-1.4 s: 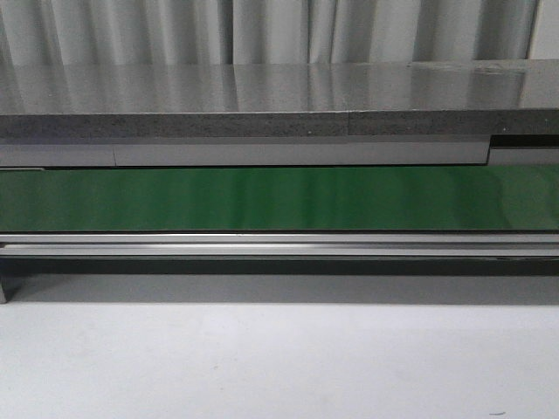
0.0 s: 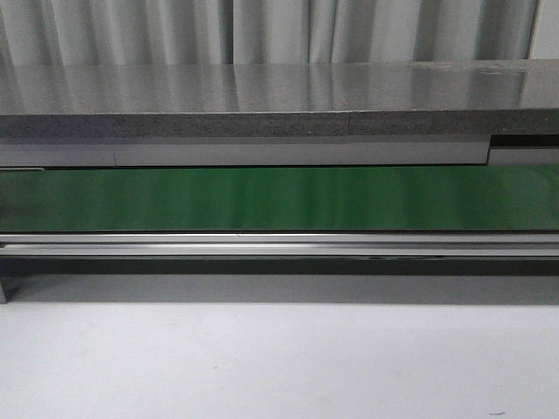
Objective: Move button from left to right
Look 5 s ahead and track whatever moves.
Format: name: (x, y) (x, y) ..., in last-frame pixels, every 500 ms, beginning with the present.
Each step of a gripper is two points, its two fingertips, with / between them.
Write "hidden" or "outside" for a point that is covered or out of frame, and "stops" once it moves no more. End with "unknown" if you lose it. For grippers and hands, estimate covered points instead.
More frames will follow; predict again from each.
black push button with yellow cap: hidden (1, 179) (10, 185) (39, 189) (77, 189) (117, 189) (158, 189) (199, 189) (239, 189) (281, 189) (325, 189)

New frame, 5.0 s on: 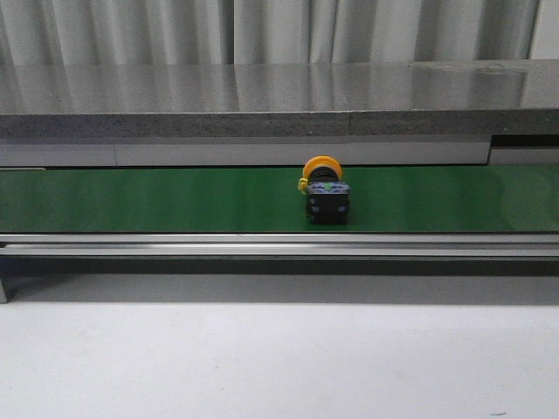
black push button with yellow cap: (325, 189) (367, 189) (409, 189) (452, 189) (490, 189) (502, 173) (543, 80) hidden hidden hidden hidden
robot's right gripper: outside outside (534, 106)/outside (450, 139)/(511, 144) (455, 199)/(503, 196) (464, 201)/(502, 199) (521, 89)/outside outside outside outside outside

